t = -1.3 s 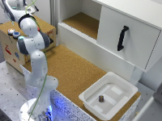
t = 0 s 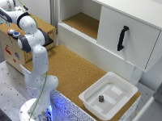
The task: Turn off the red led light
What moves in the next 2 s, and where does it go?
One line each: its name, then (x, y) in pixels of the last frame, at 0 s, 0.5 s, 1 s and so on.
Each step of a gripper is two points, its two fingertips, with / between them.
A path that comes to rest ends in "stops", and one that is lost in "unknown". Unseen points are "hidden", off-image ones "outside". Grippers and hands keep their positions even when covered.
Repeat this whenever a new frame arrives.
gripper: (8, 21)/(8, 22) (9, 24)/(9, 24) (11, 25)/(11, 25) (11, 23)/(11, 23) (14, 18)/(13, 18)

